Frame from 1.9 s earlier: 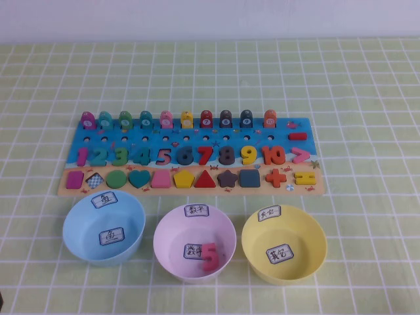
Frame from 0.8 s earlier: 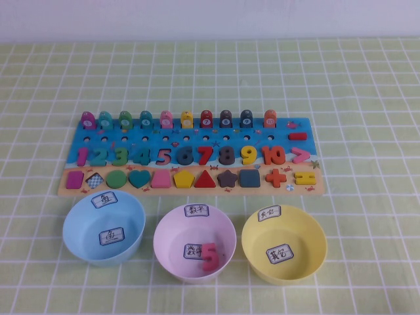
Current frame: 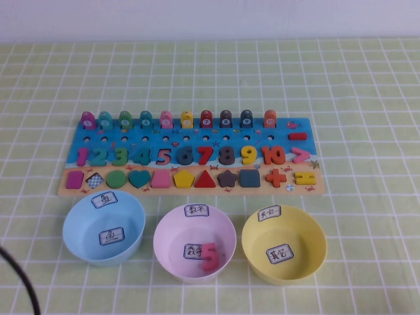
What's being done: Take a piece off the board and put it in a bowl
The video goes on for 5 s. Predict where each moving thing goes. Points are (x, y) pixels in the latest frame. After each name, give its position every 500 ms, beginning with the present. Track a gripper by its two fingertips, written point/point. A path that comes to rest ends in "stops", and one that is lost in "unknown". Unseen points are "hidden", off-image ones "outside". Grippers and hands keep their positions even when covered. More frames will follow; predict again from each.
robot's left gripper: outside (7, 122)/(7, 122) (72, 82)/(72, 82) (107, 129)/(107, 129) (92, 148)/(96, 149) (80, 141)/(94, 143) (90, 150)/(109, 154) (91, 156)/(110, 160) (87, 155)/(106, 158) (84, 155)/(103, 158) (89, 158)/(108, 160)

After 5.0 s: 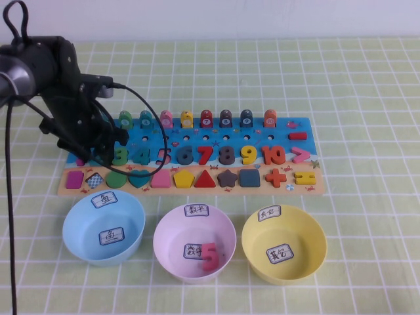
teal number 2 piece: (98, 156) (98, 156) (98, 156) (96, 153) (100, 135) (125, 96) hidden (188, 255) stops
robot's left gripper: (89, 158)/(108, 160) (94, 158)/(105, 160) (94, 159)/(105, 161) (92, 155)/(103, 156) (88, 138)/(99, 140) (133, 103)/(145, 109) (183, 213)/(194, 222) (186, 228)/(205, 245) (180, 192)/(186, 196) (135, 226)/(135, 226) (111, 230)/(111, 230)

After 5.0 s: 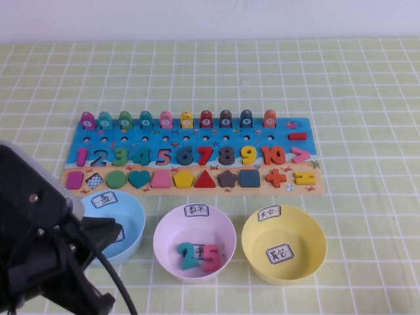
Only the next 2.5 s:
robot's left gripper: (111, 230)/(111, 230) (102, 218)/(102, 218) (27, 238)/(27, 238) outside outside outside

